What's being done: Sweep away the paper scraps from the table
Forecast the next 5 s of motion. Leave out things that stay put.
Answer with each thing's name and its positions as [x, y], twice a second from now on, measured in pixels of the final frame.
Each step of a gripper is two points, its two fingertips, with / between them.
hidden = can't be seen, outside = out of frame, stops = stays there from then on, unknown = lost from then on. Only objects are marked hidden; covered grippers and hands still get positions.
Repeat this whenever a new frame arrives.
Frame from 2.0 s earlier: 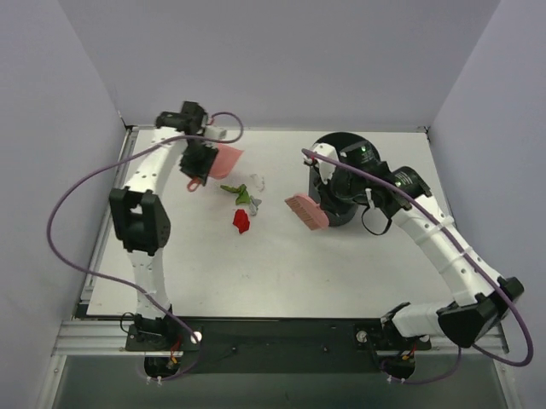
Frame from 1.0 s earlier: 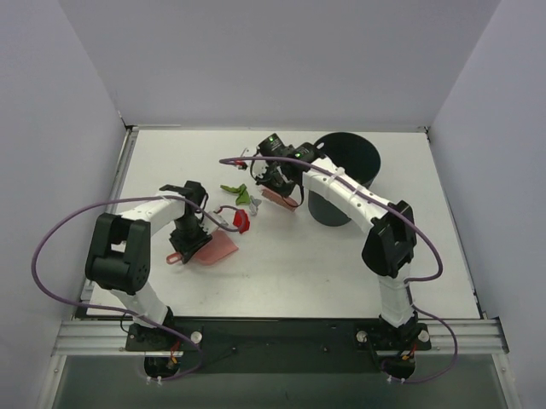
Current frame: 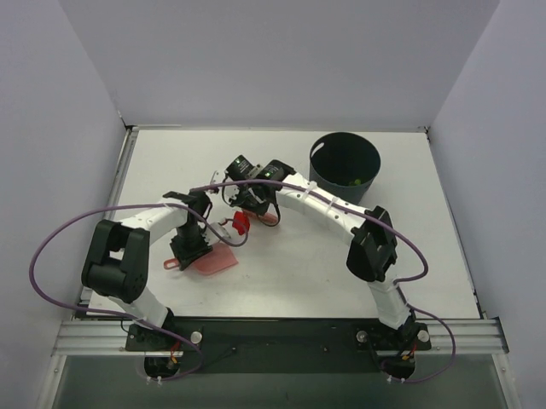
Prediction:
pink hand brush: [258, 216] [249, 226] [250, 230] [259, 223] [269, 208] [273, 196] [275, 189] [259, 215] [256, 207] [246, 210] [236, 215]
red paper scrap: [241, 223] [229, 247] [226, 251] [226, 249] [227, 248] [228, 247] [230, 247] [230, 247] [230, 247] [230, 247] [226, 253]
gray paper scrap: hidden hidden hidden hidden hidden [252, 207] [242, 213] [235, 218] [234, 218] [231, 220] hidden
robot's right gripper: [257, 210]/[257, 209] [246, 222]/[246, 221] [255, 214]/[256, 213] [255, 226]/[255, 226] [282, 174]/[282, 174] [268, 199]/[268, 198] [270, 185]/[270, 185] [256, 212]/[256, 211] [256, 204]/[256, 203] [244, 202]/[244, 201] [231, 222]/[232, 222]

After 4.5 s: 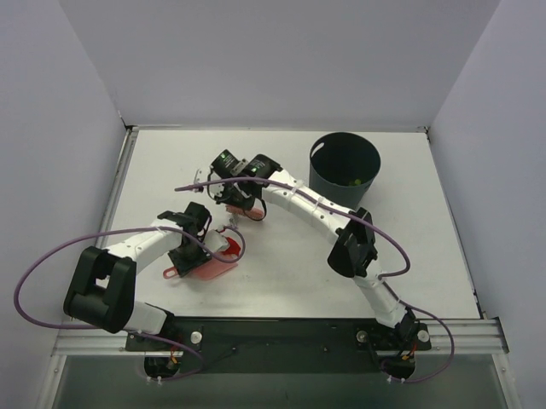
pink dustpan: [206, 264] [205, 264] [205, 263] [217, 222] [232, 169] [258, 134] [293, 128] [328, 123] [353, 127] [358, 121] [344, 93]
pink hand brush: [246, 210] [235, 215] [224, 220] [270, 171] [329, 114] [374, 106] [387, 141] [401, 177] [402, 189] [399, 191] [399, 186]
red paper scrap: [230, 247] [225, 254] [220, 260] [225, 225] [235, 179] [246, 150] hidden hidden [353, 178] hidden hidden
robot's left gripper: [178, 269]/[183, 277] [178, 269]/[183, 277] [178, 269]/[183, 277] [184, 265]/[190, 273] [196, 213]/[202, 221] [232, 138]/[240, 147] [285, 120]/[290, 130] [305, 123]/[308, 134] [323, 115]/[320, 125] [333, 107]/[327, 114] [316, 82]/[315, 90]
robot's right gripper: [243, 204]/[243, 203] [231, 223]/[231, 223] [230, 212]/[230, 212] [247, 180]/[247, 180] [322, 114]/[322, 114] [395, 129]/[396, 129] [415, 167]/[416, 167] [414, 186]/[415, 186] [409, 187]/[409, 187] [408, 191]/[409, 191] [404, 190]/[405, 190]

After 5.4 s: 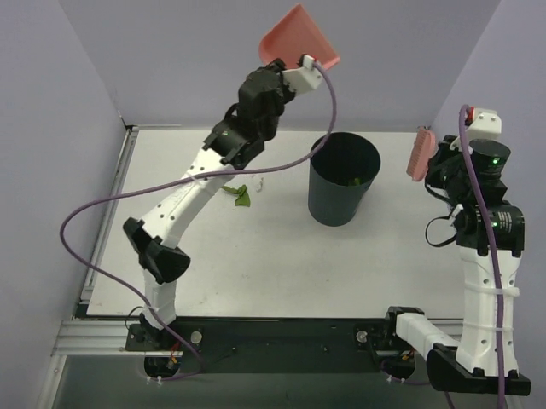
pink dustpan: [297, 43] [266, 112] [236, 181] [209, 242] [209, 236] [208, 234] [197, 247] [199, 245] [201, 245] stops
pink hand brush: [422, 154] [361, 163] [300, 173] [246, 179] [232, 198] [240, 173] [233, 187] [221, 207] [261, 145] [242, 174] [221, 205]
green paper scrap: [238, 194] [238, 194] [238, 194] [238, 193] hidden [225, 207] [223, 206] hidden [203, 214] hidden hidden
white paper scrap: [258, 181] [258, 181] [258, 181] [258, 181] hidden [257, 179] [257, 179] hidden [257, 179] [242, 202] [227, 225]
robot's left gripper: [260, 68]/[269, 77] [174, 185]/[183, 192] [175, 239]/[181, 247] [183, 250]/[189, 256] [182, 244]/[188, 251] [181, 242]/[187, 249] [167, 251]/[172, 259] [170, 250]/[175, 258] [172, 250]/[177, 258] [174, 255]/[179, 262] [174, 255]/[179, 263]
robot's right gripper: [431, 161]/[432, 161] [350, 102]/[351, 102] [256, 159]/[256, 159] [246, 174]/[247, 174] [234, 188]/[234, 187] [240, 166]/[241, 165] [235, 181]/[236, 181] [221, 201]/[221, 200] [261, 141]/[262, 140] [260, 165]/[260, 164] [220, 200]/[221, 200]

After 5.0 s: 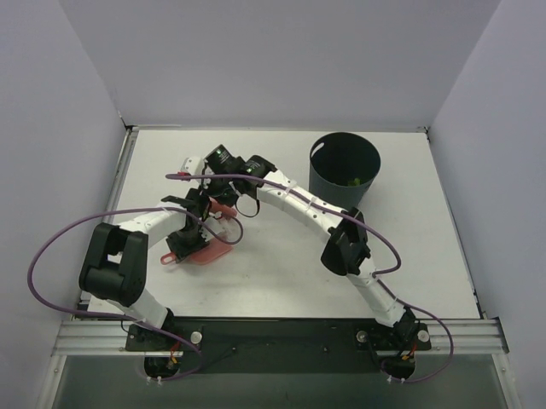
pink dustpan: [202, 250] [201, 253] [199, 256] [198, 258] [197, 259] [195, 260] [194, 261] [193, 265] [193, 269] stops
pink hand brush: [221, 205] [225, 195] [229, 184] [224, 190] [217, 212] [228, 214] [239, 215] [228, 222] [224, 230] [230, 239] [219, 236]
white paper scrap: [227, 225] [227, 231] [227, 238] [227, 242] [226, 243] [224, 245] [223, 246] [223, 249] [222, 251] [221, 252] [214, 252]
robot's left gripper: [174, 255]/[179, 263] [170, 260]/[175, 268] [169, 261]/[173, 269] [168, 263]/[173, 271] [165, 266]/[170, 274] [165, 265]/[170, 274] [164, 264]/[168, 273] [163, 270]/[167, 279] [164, 270]/[168, 279] [164, 272]/[167, 281] [162, 274]/[165, 283]
robot's right gripper: [221, 200]/[221, 199] [241, 170]/[242, 169] [221, 198]/[222, 197] [230, 169]/[230, 169] [203, 210]/[204, 210] [216, 189]/[216, 188] [247, 198]/[247, 197] [223, 221]/[223, 221] [226, 202]/[226, 202] [230, 227]/[231, 227] [221, 228]/[221, 228]

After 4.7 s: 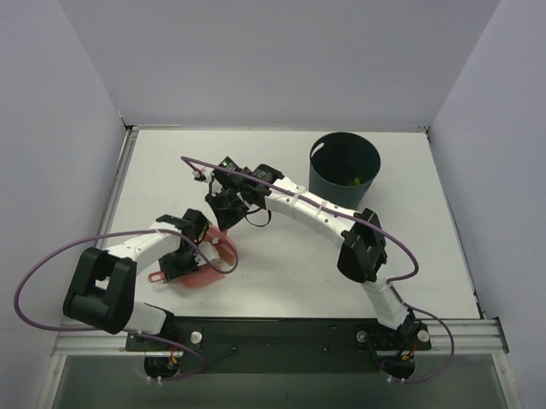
pink dustpan: [193, 271] [191, 269] [184, 267] [181, 267] [177, 262] [172, 265] [177, 261] [184, 262] [188, 265] [190, 265] [196, 261]
pink hand brush: [224, 244] [216, 230] [221, 198] [209, 198] [208, 201] [206, 206] [198, 219] [201, 210] [235, 217] [235, 232] [227, 238]
green paper scrap: [200, 225] [196, 221] [196, 220] [196, 221] [196, 221] [196, 225] [194, 245] [197, 257] [199, 262] stops
white paper scrap: [217, 255] [211, 249] [210, 244] [210, 242] [212, 242] [214, 241] [215, 242] [215, 243] [216, 245] [219, 247] [218, 250]
robot's left gripper: [164, 274]/[167, 283] [160, 272]/[164, 281] [154, 276]/[159, 284] [152, 274]/[157, 281] [146, 267]/[151, 275] [141, 276]/[147, 282] [146, 269]/[152, 276] [159, 269]/[164, 277] [162, 267]/[164, 276] [164, 265]/[166, 274] [168, 264]/[171, 273]
robot's right gripper: [220, 230]/[221, 229] [222, 219]/[223, 219] [221, 177]/[221, 177] [207, 198]/[207, 197] [205, 196]/[205, 196] [203, 198]/[203, 198] [194, 216]/[195, 215] [197, 203]/[198, 203] [240, 206]/[240, 205] [230, 222]/[230, 222] [224, 222]/[225, 222]

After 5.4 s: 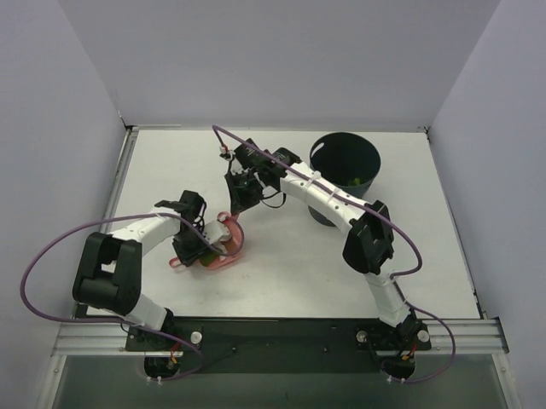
pink dustpan: [212, 252] [223, 240] [237, 211] [262, 167] [292, 127] [306, 118] [334, 121] [343, 125] [345, 132] [353, 137] [357, 128]
pink hand brush: [233, 230] [246, 207] [281, 209] [347, 247] [373, 257] [376, 257] [378, 255] stops
green paper scrap: [210, 255] [219, 241] [233, 213] [257, 172] [288, 141] [301, 136] hidden [342, 154] hidden hidden hidden
white paper scrap: [221, 245] [229, 231] [243, 202] [266, 159] hidden hidden hidden hidden hidden hidden hidden
robot's left gripper: [186, 258]/[190, 266] [200, 248]/[204, 256] [208, 216]/[213, 223] [234, 179]/[240, 187] [261, 143]/[268, 152] [273, 131]/[279, 141] [302, 122]/[306, 133] [312, 120]/[312, 130] [316, 120]/[312, 128] [330, 113]/[325, 119] [333, 96]/[328, 102]
robot's right gripper: [232, 214]/[233, 214] [248, 196]/[248, 196] [274, 184]/[275, 184] [353, 237]/[353, 237] [382, 244]/[382, 244] [385, 244]/[386, 244] [388, 242]/[388, 242] stops

